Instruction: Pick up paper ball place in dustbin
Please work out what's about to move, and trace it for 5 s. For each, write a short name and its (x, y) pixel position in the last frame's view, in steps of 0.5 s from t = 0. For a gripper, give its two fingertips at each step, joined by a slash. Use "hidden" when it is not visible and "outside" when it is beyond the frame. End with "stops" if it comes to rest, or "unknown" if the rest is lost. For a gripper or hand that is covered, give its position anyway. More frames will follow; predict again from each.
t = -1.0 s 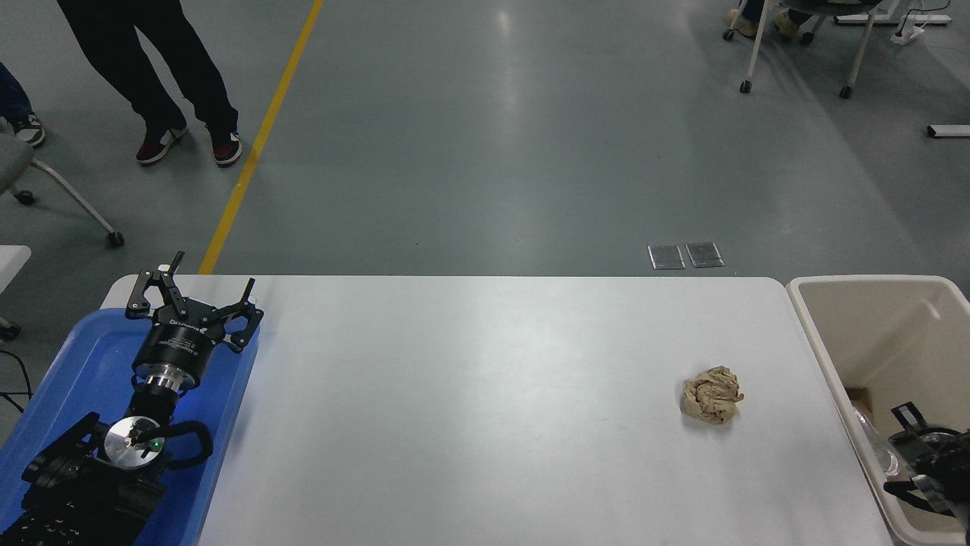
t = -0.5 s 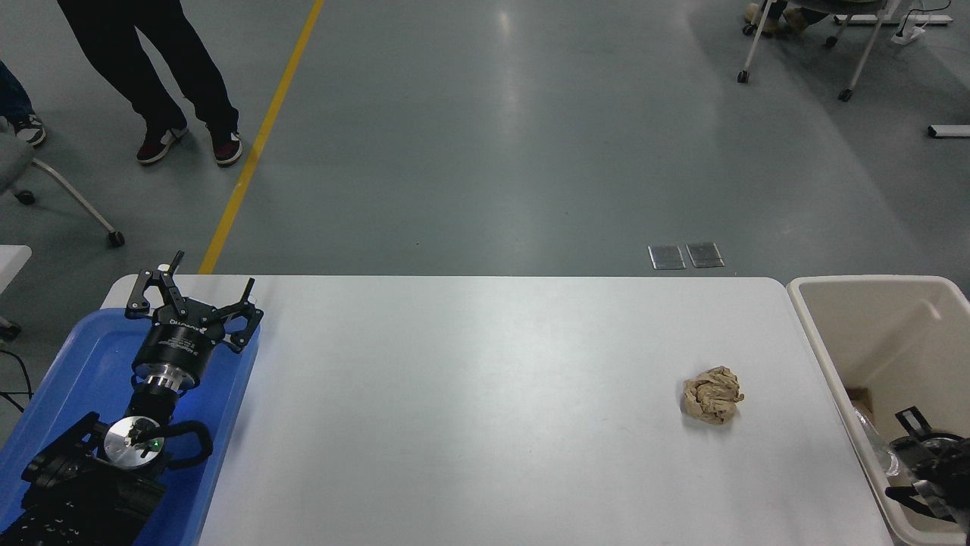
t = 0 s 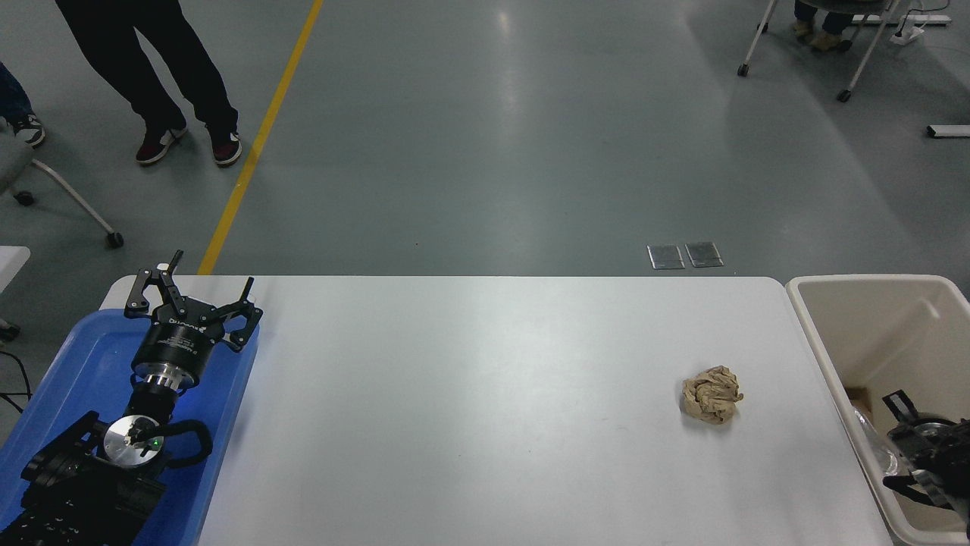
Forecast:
crumpled brown paper ball: (712, 394) (712, 394) (712, 394) (712, 394) (712, 394) (712, 394) (712, 395) (711, 399) (710, 394) (726, 371) (747, 330)
robot's right gripper: (921, 426)/(921, 426) (848, 346)/(900, 390) (754, 302)/(819, 333) (685, 278)/(766, 300) (688, 258)/(780, 281) (701, 285)/(785, 310) (722, 327)/(787, 357) (717, 375)/(770, 412) (716, 402)/(718, 404) (723, 381)/(723, 381) (753, 349)/(753, 349)

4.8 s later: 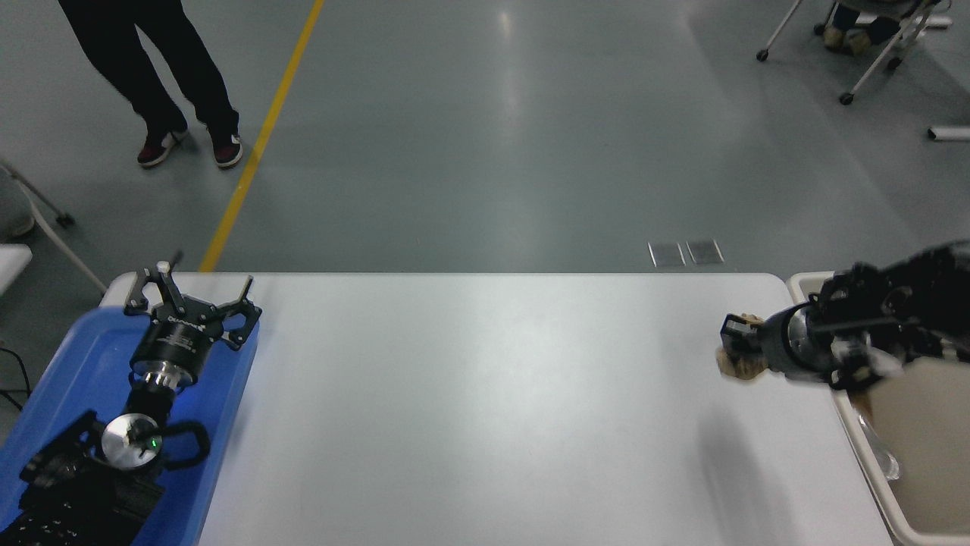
crumpled brown paper ball: (744, 349) (752, 298) (761, 248) (801, 250) (864, 294) (904, 344) (925, 375) hidden hidden hidden hidden
robot's right gripper: (743, 359)/(743, 359) (750, 317)/(750, 317) (754, 257)/(754, 257) (791, 262)/(791, 262) (856, 294)/(856, 294) (932, 345)/(932, 345) (903, 365)/(960, 411) (897, 366)/(952, 413) (833, 333)/(889, 374) (732, 315)/(802, 345) (685, 305)/(773, 325)

